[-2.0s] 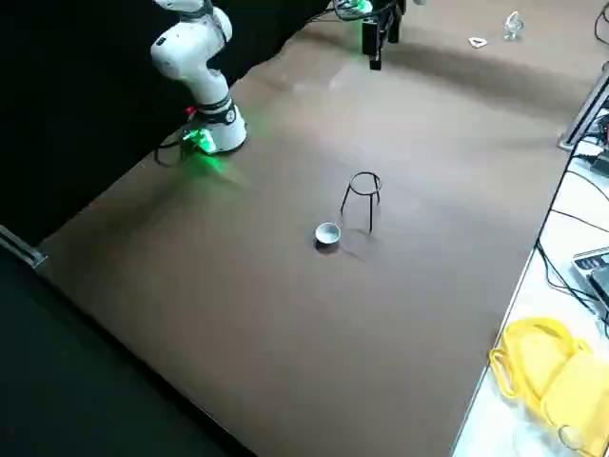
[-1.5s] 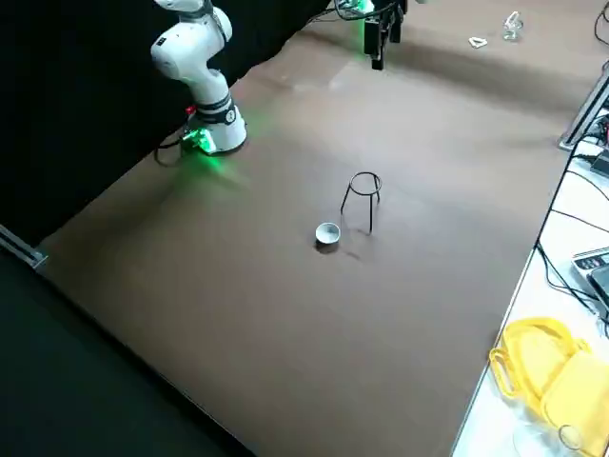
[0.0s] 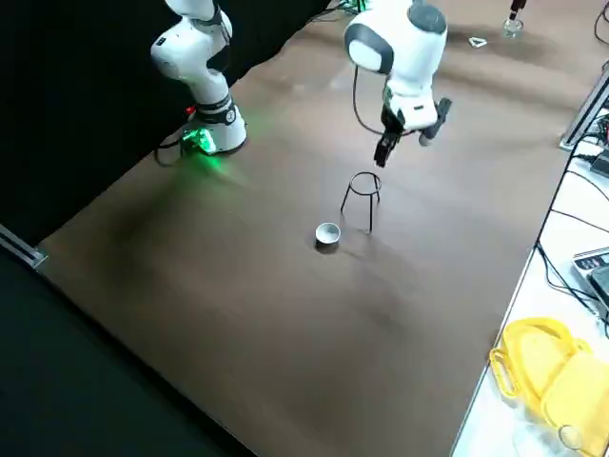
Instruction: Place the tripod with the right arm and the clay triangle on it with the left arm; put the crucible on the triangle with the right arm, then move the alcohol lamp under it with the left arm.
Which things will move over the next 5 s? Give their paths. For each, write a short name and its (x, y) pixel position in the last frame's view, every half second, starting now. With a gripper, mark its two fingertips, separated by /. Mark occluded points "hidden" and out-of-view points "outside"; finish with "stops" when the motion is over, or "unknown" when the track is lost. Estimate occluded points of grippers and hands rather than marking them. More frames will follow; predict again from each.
black wire tripod: (363, 197) (363, 197) (363, 197) (364, 195) (369, 187) (375, 179) (383, 164) (399, 134) (411, 118) (423, 101) (434, 89)
robot's left gripper: (512, 18)/(520, 9) (511, 22)/(517, 14) (511, 22)/(516, 15) (513, 21)/(518, 15) (500, 20)/(505, 12) (493, 22)/(498, 14) (482, 34)/(487, 27) (481, 39)/(486, 33) (479, 41)/(483, 36) stops
robot's right gripper: (383, 158)/(396, 135) (367, 192)/(375, 169) (361, 202)/(366, 182) (361, 201)/(365, 187) (363, 197)/(365, 191) (369, 193)/(369, 191) (382, 166)/(382, 164) (402, 129)/(403, 127) (416, 101)/(417, 99) (424, 86)/(425, 85) (431, 84)/(432, 82)

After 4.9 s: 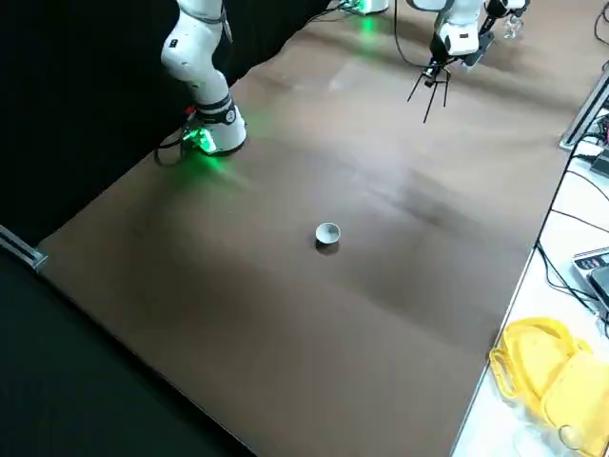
robot's left gripper: (478, 42)/(481, 38) (478, 42)/(479, 40) (490, 35)/(491, 34) (505, 18)/(506, 16) (511, 10)/(512, 9) outside outside outside (493, 11)/(492, 11) (466, 37)/(465, 37) (449, 48)/(449, 48)
robot's right gripper: (429, 85)/(430, 83) (438, 84)/(439, 82) (440, 82)/(441, 80) (441, 86)/(442, 84) (440, 86)/(441, 85) (440, 86)/(441, 85) (437, 85)/(439, 84) (437, 86)/(446, 76) (443, 78)/(456, 65) (432, 77)/(447, 62) (413, 107)/(427, 89)

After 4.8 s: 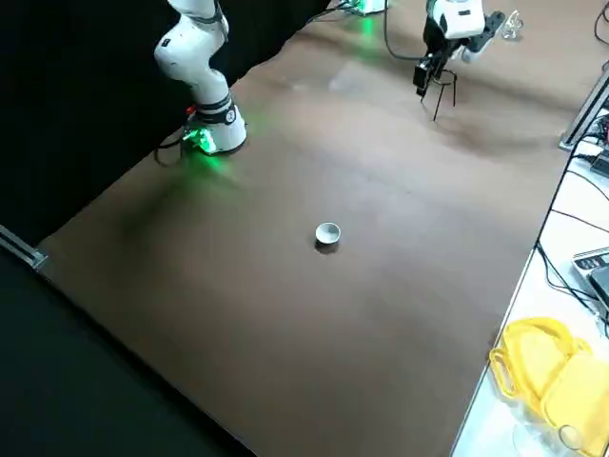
white crucible: (327, 236) (327, 236) (327, 236) (327, 236) (327, 236) (327, 236) hidden hidden hidden hidden (416, 103)
robot's left gripper: (455, 42)/(455, 42) (444, 56)/(444, 55) (445, 63)/(444, 63) (442, 68)/(442, 67) (443, 68)/(443, 67) (455, 61)/(454, 59) (497, 17)/(494, 13) outside outside outside outside
robot's right gripper: (421, 93)/(435, 77) (402, 132)/(415, 113) (377, 169)/(391, 151) (337, 220)/(348, 202) (334, 238)/(344, 220) (318, 251)/(326, 235) (319, 251)/(325, 237) (325, 243)/(326, 240) (338, 233)/(339, 231) (375, 175)/(376, 173) (410, 104)/(411, 103)

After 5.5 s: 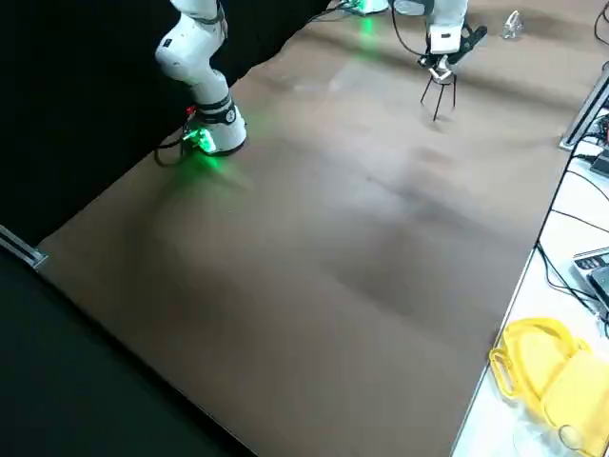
glass alcohol lamp: (513, 27) (513, 27) (513, 27) (513, 27) (513, 27) (513, 27) (513, 27) (512, 27) (501, 37) (486, 51) (472, 64)
robot's left gripper: outside outside (527, 1)/(551, 2) (520, 11)/(544, 10) (508, 17)/(531, 17) (500, 27)/(522, 29) (500, 31)/(522, 33) (502, 33)/(519, 35) (502, 34)/(520, 37) (478, 52)/(496, 57) (461, 70)/(479, 75)
robot's right gripper: (432, 69)/(433, 68) (439, 61)/(440, 59) (436, 67)/(438, 66) (438, 71)/(439, 70) (438, 73)/(440, 71) (434, 77)/(447, 66) (438, 82)/(452, 70) (426, 102)/(440, 86) (411, 103)/(424, 81) (391, 69)/(407, 43) (388, 66)/(404, 42)

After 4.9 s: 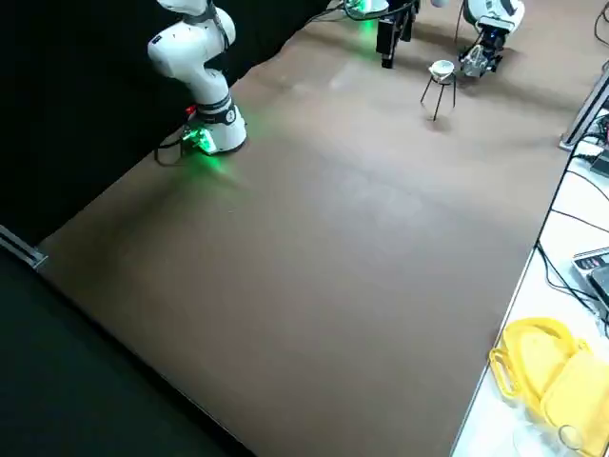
glass alcohol lamp: (474, 63) (458, 75) (453, 80) (448, 85) (444, 89) (443, 91) stops
robot's left gripper: (464, 67)/(482, 73) (444, 81)/(463, 86) (437, 88)/(454, 94) (437, 93)/(455, 98) (435, 96)/(453, 101) (432, 100)/(450, 104) stops
robot's right gripper: (388, 67)/(404, 42) (390, 62)/(406, 37) (382, 47)/(398, 23) (378, 51)/(395, 27) (379, 54)/(396, 30) stops

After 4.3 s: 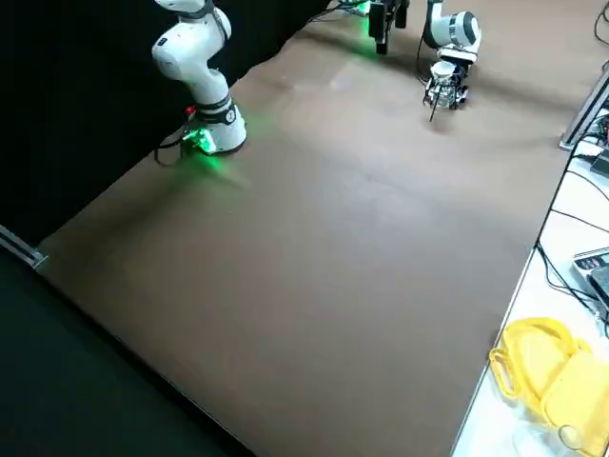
glass alcohol lamp: (443, 94) (444, 94) (445, 94) (447, 94) (451, 94) (456, 95) (460, 98) stops
robot's left gripper: (433, 104)/(451, 108) (433, 104)/(450, 108) (434, 103)/(453, 108) (436, 103)/(456, 107) (442, 102)/(460, 106) (445, 102)/(464, 105) (446, 99)/(469, 103) (453, 95)/(475, 99) (458, 89)/(482, 93) (462, 88)/(478, 91) (460, 89)/(475, 91)

